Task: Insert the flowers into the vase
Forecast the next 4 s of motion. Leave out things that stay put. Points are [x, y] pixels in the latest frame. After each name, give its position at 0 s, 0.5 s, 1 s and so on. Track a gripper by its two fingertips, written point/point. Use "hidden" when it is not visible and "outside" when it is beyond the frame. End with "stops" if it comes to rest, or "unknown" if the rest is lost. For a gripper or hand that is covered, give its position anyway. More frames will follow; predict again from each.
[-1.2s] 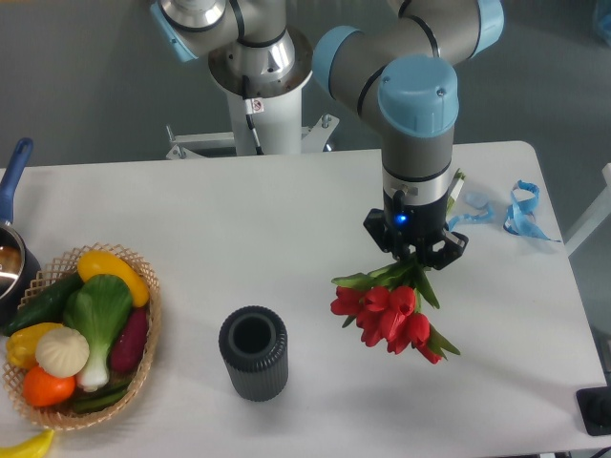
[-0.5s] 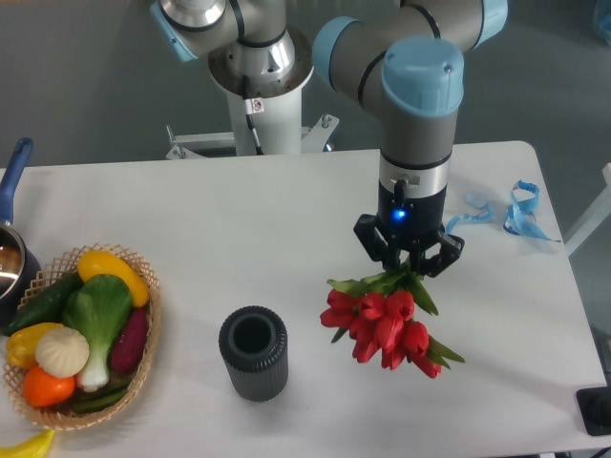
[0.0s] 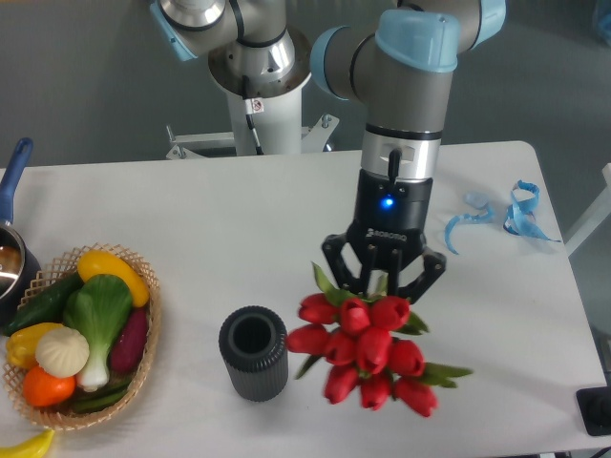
red tulip bouquet: [370, 342] [335, 313] [304, 290] [282, 293] [246, 307] [241, 310] [252, 323] [257, 320] [252, 324]
gripper: [379, 328]/[379, 328] [291, 333]/[291, 333] [288, 304]/[288, 304] [272, 315]/[272, 315] [230, 335]/[230, 335] [237, 321]/[237, 320] [278, 345]/[241, 301] [290, 341]/[248, 292] [311, 335]/[267, 289]

